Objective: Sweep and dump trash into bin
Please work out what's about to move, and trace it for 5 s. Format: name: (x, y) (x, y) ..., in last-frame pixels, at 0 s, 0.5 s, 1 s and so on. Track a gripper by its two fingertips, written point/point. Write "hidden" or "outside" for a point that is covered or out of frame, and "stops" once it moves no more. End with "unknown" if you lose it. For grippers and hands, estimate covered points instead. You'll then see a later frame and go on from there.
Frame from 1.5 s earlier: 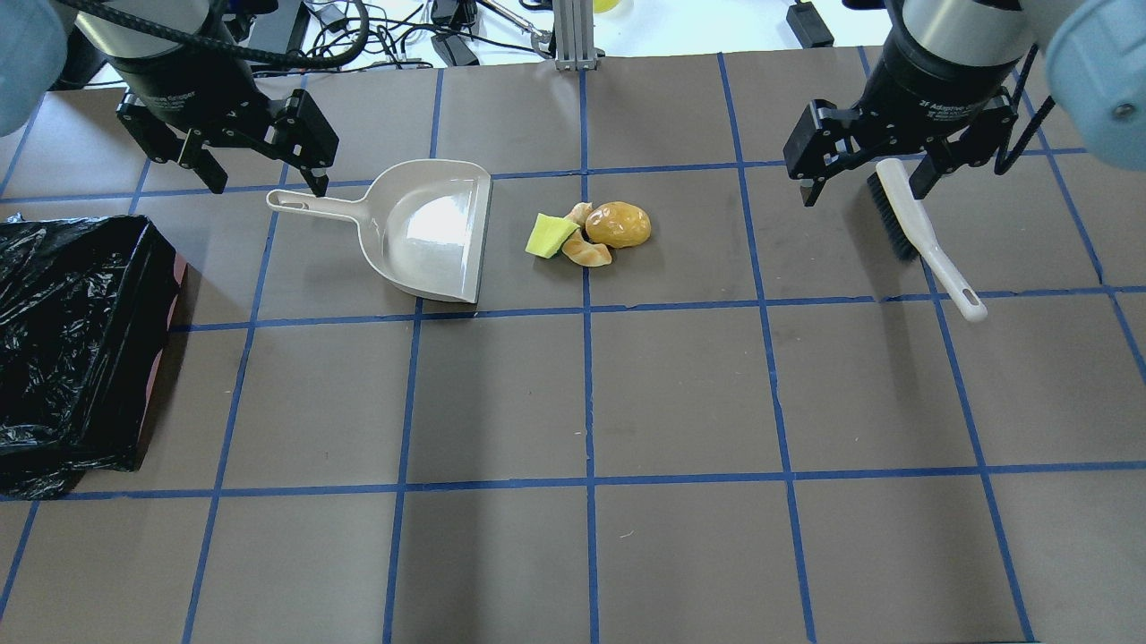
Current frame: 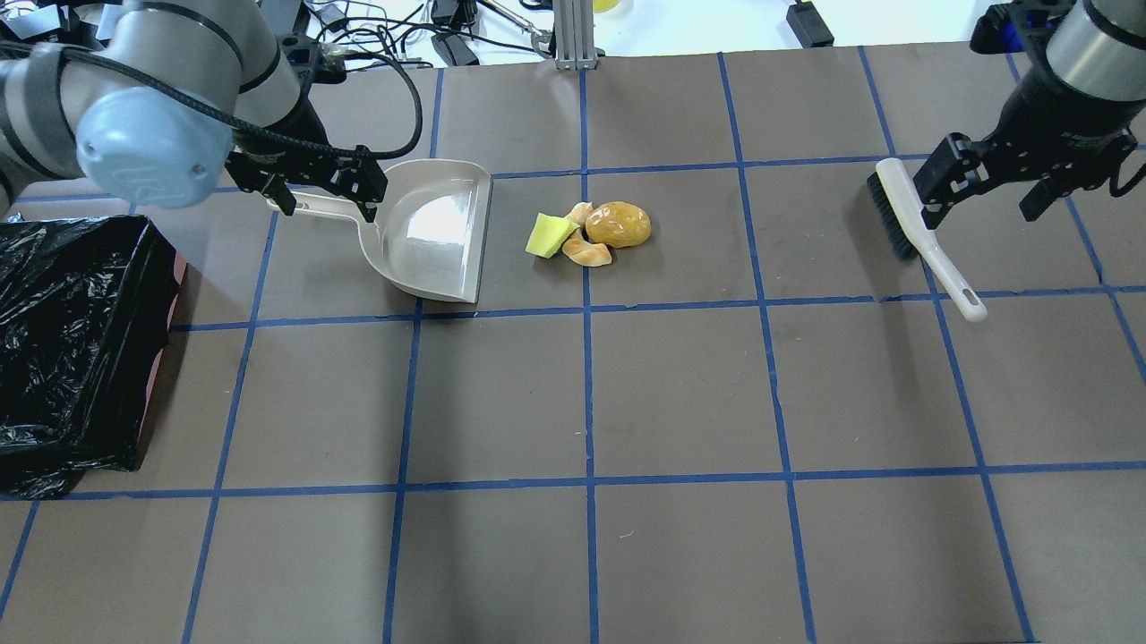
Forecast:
robot's left gripper: (298, 212)/(371, 218) (309, 205)/(365, 231) (316, 181)/(346, 224) (309, 179)/(316, 227) (313, 194)/(311, 242) (326, 196)/(318, 243) (327, 205)/(322, 238) (326, 211)/(323, 228) stops
robot's right gripper: (930, 222)/(1021, 215) (968, 242)/(1048, 227) (963, 250)/(1029, 229) (932, 266)/(992, 250) (921, 280)/(982, 271) (919, 285)/(976, 280) (931, 289)/(983, 284) (932, 290)/(980, 285) (934, 295)/(972, 291) (936, 295)/(969, 291) (942, 294)/(960, 293)

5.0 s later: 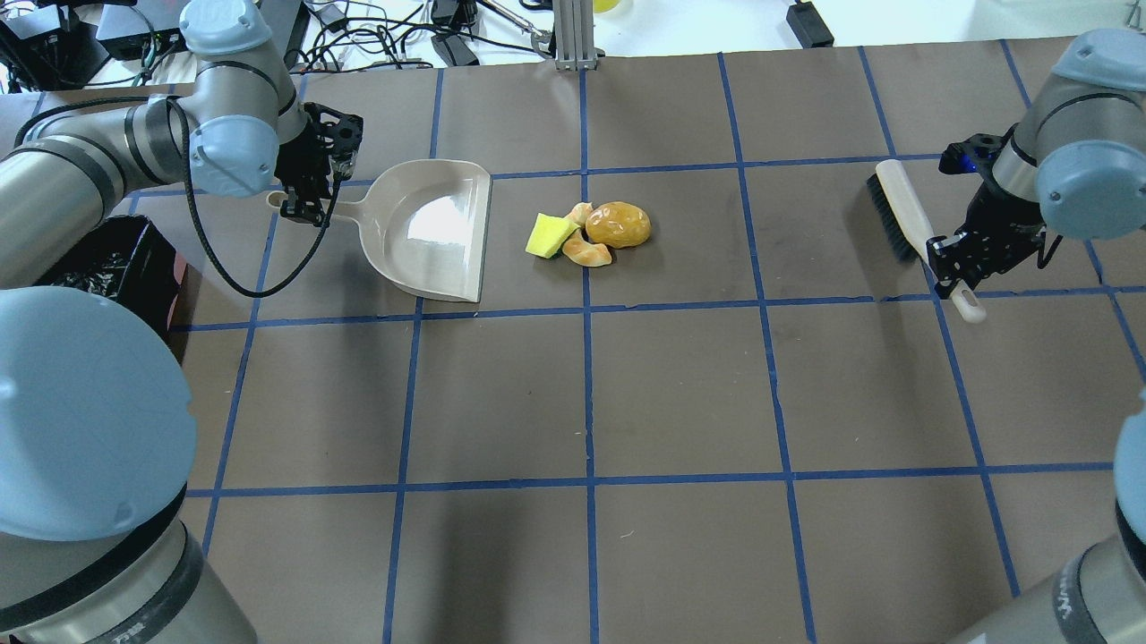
white hand brush with black bristles: (919, 231) (872, 225) (824, 219) (754, 230) (706, 242) (682, 252) (652, 248) (606, 245) (555, 245) (503, 242) (465, 249)
yellow sponge: (550, 234) (550, 234) (550, 234) (550, 234) (550, 234) (550, 234) (545, 238) (518, 240) (480, 241) (444, 245) hidden
golden-brown potato: (618, 224) (618, 224) (618, 224) (618, 224) (618, 224) (618, 224) (607, 221) (571, 219) (525, 216) (469, 208) hidden
croissant piece: (582, 240) (582, 240) (582, 240) (582, 240) (582, 240) (582, 240) (576, 237) (545, 232) (503, 225) (456, 221) hidden
robot's right gripper: (942, 294)/(960, 292) (933, 289)/(952, 288) (844, 279)/(863, 279) (749, 290)/(768, 292) (696, 305)/(716, 307) (671, 319)/(691, 322) (646, 313)/(665, 316) (598, 315)/(616, 319) (545, 309)/(563, 314) (492, 302)/(510, 307) (450, 309)/(467, 314)

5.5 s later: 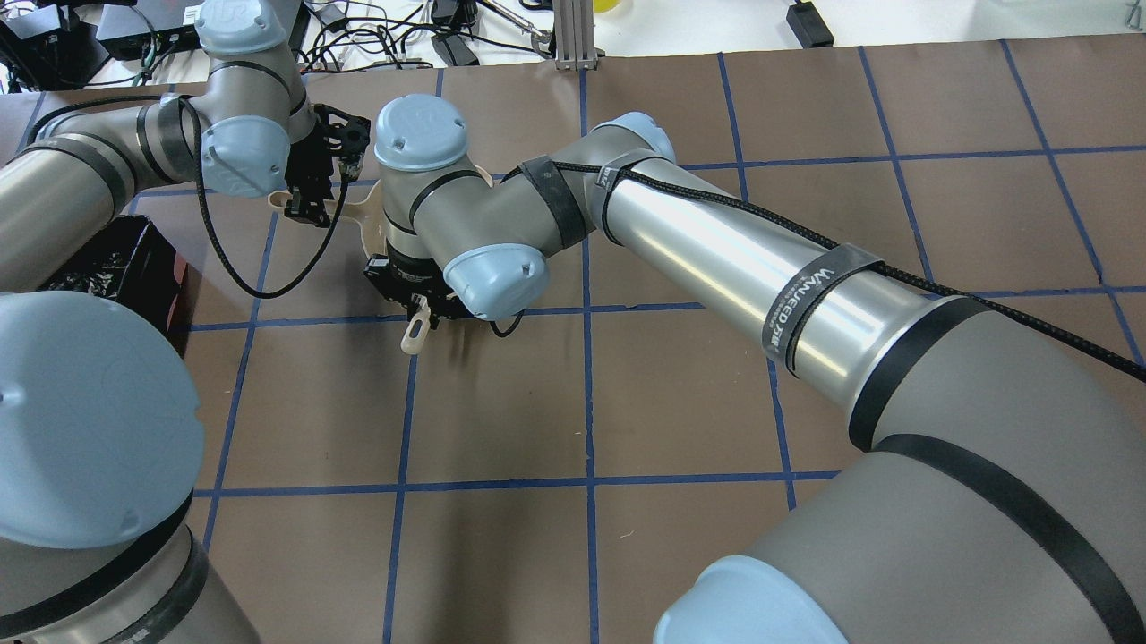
beige dustpan: (410, 227) (413, 224) (416, 218) (424, 192) (384, 171) (304, 164) (171, 187) (59, 215) (7, 236) hidden hidden
white hand brush with black bristles: (435, 259) (482, 221) (541, 181) (754, 136) (893, 168) (908, 196) (912, 205) (913, 211) (911, 214) stops
yellow sponge: hidden hidden (430, 247) (437, 224) (398, 207) (303, 209) (158, 232) (68, 247) hidden hidden (70, 313)
golden-brown potato: hidden hidden (462, 181) (467, 153) (419, 133) (324, 133) (195, 153) (76, 178) (24, 211) (104, 261) (119, 272)
croissant piece: hidden hidden (445, 218) (451, 194) (407, 176) (316, 179) (182, 202) (95, 216) hidden hidden (86, 327)
robot's left gripper: (330, 211)/(326, 228) (331, 211)/(327, 228) (337, 203)/(333, 221) (341, 187)/(339, 206) (304, 182)/(302, 201) (231, 181)/(227, 200) (82, 194)/(74, 215) outside outside outside outside
robot's right gripper: (418, 316)/(436, 322) (446, 278)/(464, 284) (533, 243)/(552, 247) (740, 199)/(762, 200) (902, 233)/(923, 235) (918, 260)/(938, 260) (924, 267)/(943, 267) (923, 271)/(942, 271) (922, 273)/(940, 273) (921, 273)/(941, 273) (912, 255)/(977, 256)

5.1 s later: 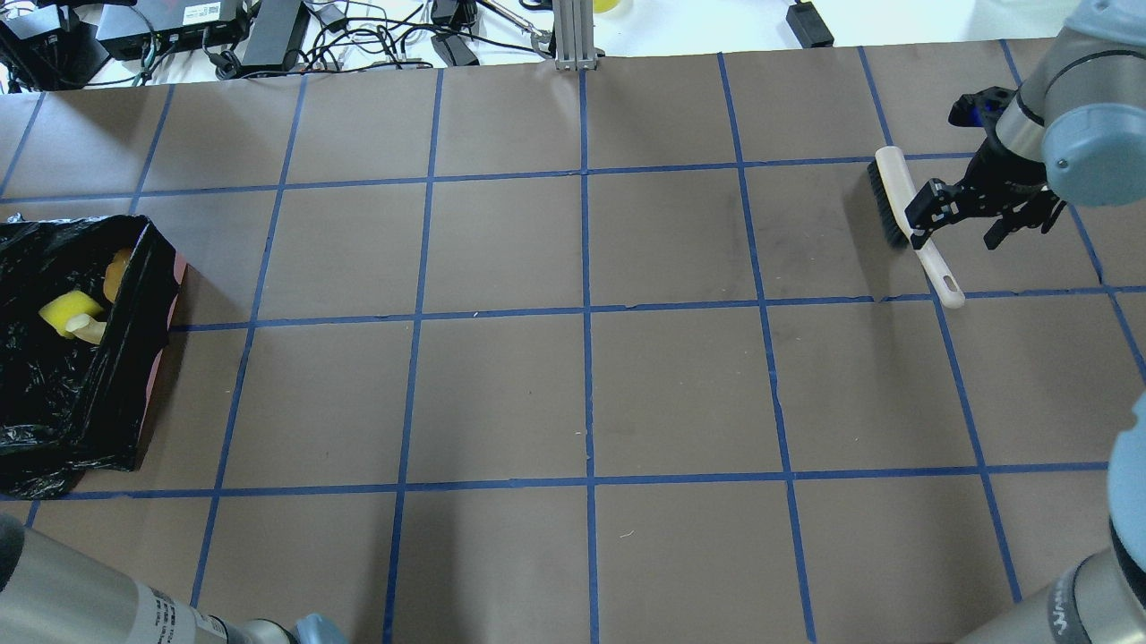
beige dustpan: hidden (21, 184) (122, 165) (273, 178) (365, 209) (393, 220) stops
robot's left gripper: outside outside (4, 113)/outside (185, 154)/(177, 173) (290, 190)/(282, 206) (316, 203)/(309, 220) (317, 207)/(312, 223) (314, 206)/(310, 222) (317, 200)/(312, 221) (310, 187)/(305, 225) (258, 172)/(272, 213)
robot's right gripper: (917, 245)/(985, 245) (942, 185)/(1022, 187) (848, 129)/(936, 134) (792, 111)/(881, 118) (824, 93)/(922, 97) (832, 96)/(931, 99) (829, 105)/(927, 108) (823, 156)/(918, 158) (821, 176)/(916, 178) stops

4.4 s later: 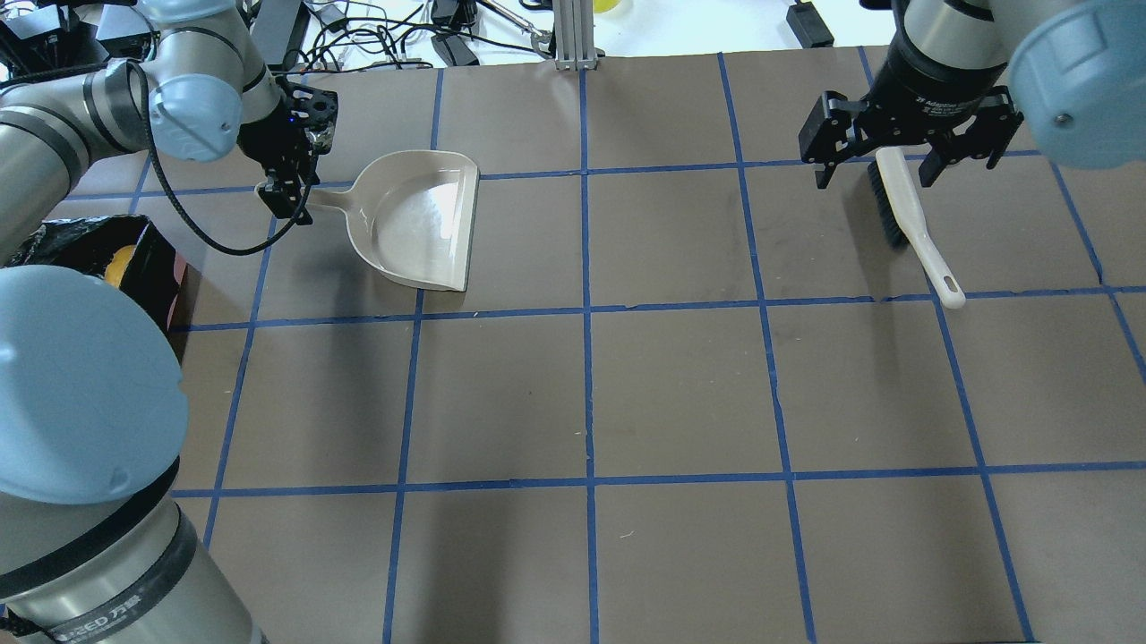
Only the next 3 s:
robot's left gripper: (313, 188)/(307, 225) (270, 175)/(279, 215) (199, 180)/(245, 215) (160, 198)/(245, 204) (192, 227)/(285, 220) (199, 235)/(293, 228) (203, 237)/(296, 230)

